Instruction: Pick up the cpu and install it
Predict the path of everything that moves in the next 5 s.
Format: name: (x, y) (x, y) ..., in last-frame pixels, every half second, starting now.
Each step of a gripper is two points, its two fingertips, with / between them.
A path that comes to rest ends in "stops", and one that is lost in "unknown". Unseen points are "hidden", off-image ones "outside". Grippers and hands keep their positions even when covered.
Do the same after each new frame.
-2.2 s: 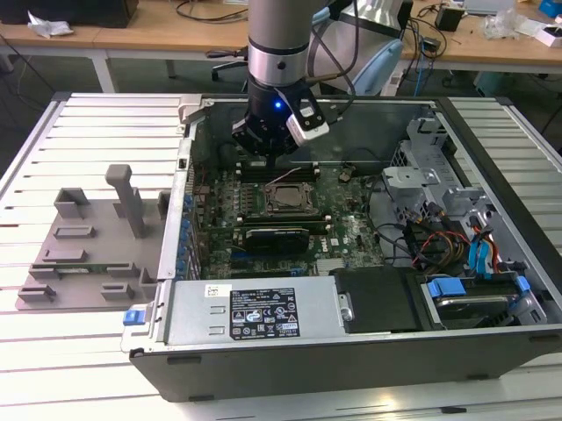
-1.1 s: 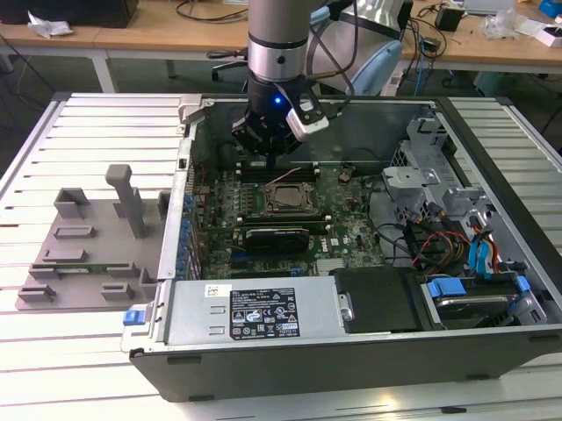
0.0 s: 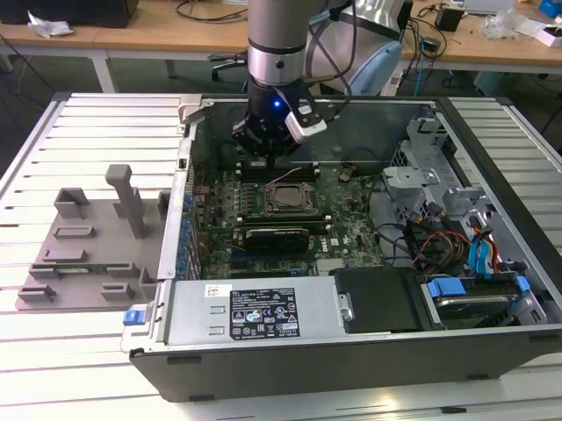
gripper: (269, 172)/(268, 172) (268, 174)/(268, 174) (270, 175)/(270, 175) (275, 177)/(275, 177) (280, 178)/(280, 178) (286, 180)/(286, 180) (290, 181)/(290, 181) (293, 182)/(292, 182) stops

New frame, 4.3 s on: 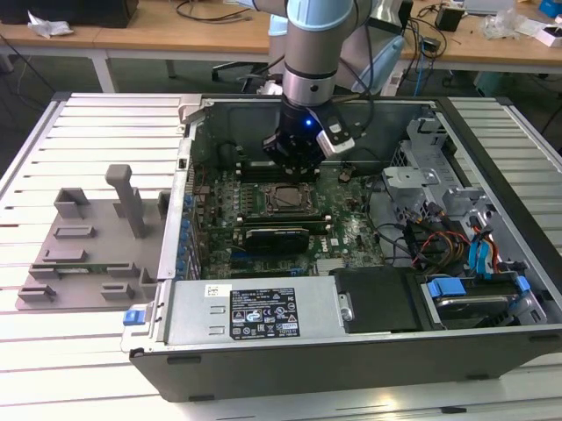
gripper: (294, 183)/(293, 183) (294, 181)/(294, 181) (295, 184)/(295, 184) (296, 191)/(296, 191) (297, 195)/(297, 195) (298, 190)/(298, 190) (298, 187)/(298, 187) (299, 184)/(298, 184) (299, 180)/(299, 180) (300, 175)/(299, 175) (300, 170)/(300, 170)

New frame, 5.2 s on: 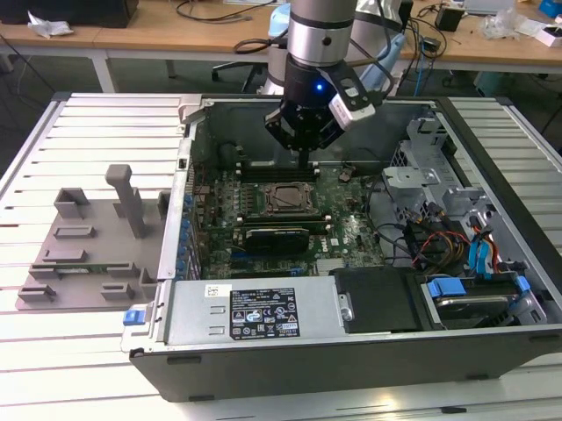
gripper: (301, 169)/(300, 169) (301, 167)/(301, 167) (301, 167)/(301, 167) (301, 167)/(301, 167) (301, 167)/(301, 167) (301, 169)/(301, 169) (302, 172)/(301, 172) (302, 176)/(302, 176) (303, 181)/(302, 181) (301, 186)/(301, 186) (299, 191)/(299, 191)

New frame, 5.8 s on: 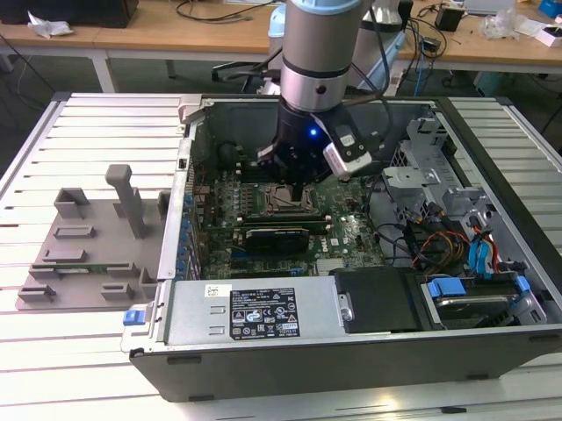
gripper: (296, 200)/(295, 200) (294, 201)/(294, 201) (291, 204)/(291, 204) (287, 208)/(287, 208) (281, 212)/(281, 212) (274, 216)/(273, 216) (265, 216)/(264, 216) stops

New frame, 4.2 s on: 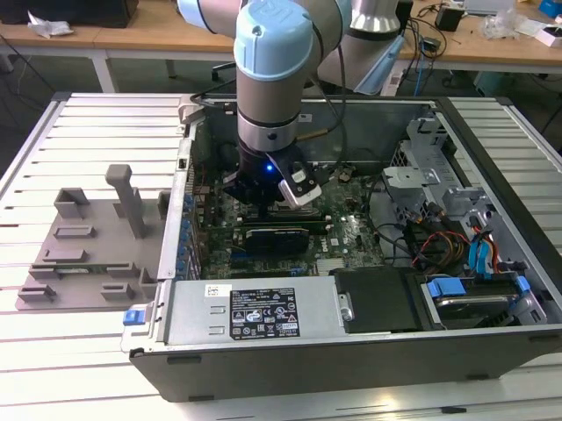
gripper: (262, 214)/(262, 214) (262, 215)/(262, 215) (262, 218)/(262, 218) (263, 213)/(262, 213) (267, 210)/(266, 210) (274, 208)/(273, 208) (281, 203)/(280, 203) (284, 197)/(284, 197) (285, 185)/(285, 185) (286, 171)/(286, 171) (287, 167)/(286, 167)

